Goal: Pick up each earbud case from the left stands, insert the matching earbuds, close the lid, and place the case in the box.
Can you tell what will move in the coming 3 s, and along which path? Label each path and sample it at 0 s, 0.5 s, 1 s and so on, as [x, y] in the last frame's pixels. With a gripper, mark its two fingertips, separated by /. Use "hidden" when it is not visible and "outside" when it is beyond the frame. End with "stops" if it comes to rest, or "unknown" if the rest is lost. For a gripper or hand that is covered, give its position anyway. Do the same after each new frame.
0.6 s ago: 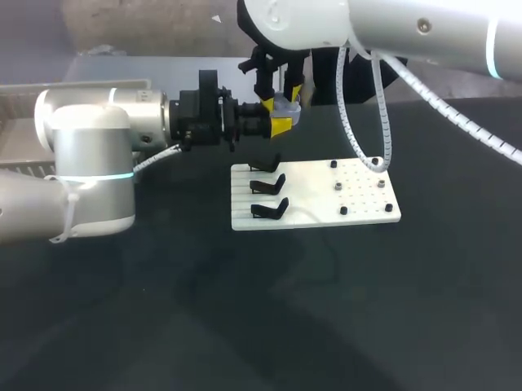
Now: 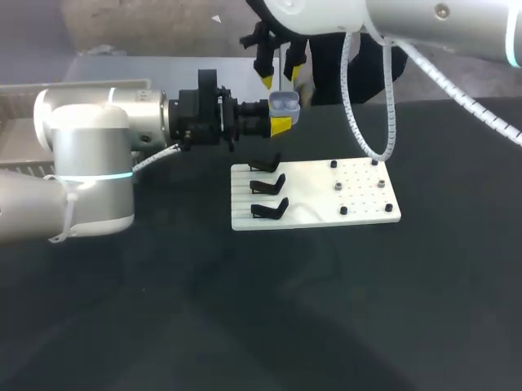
lavender earbud case: [285, 110] [285, 110] [285, 111] [277, 108] [249, 100] [183, 105] [117, 110]
robot's left gripper: [289, 113]/[290, 121] [289, 113]/[290, 121] [289, 113]/[290, 121] [289, 113]/[290, 122] [249, 91]/[252, 101] [140, 58]/[144, 68] [83, 95]/[89, 103]
robot's right gripper: [270, 85]/[288, 78] [283, 72]/[304, 69] [288, 90]/[306, 88] [288, 97]/[308, 95] [308, 72]/[354, 80] [322, 115]/[373, 129] [319, 136]/[371, 153]

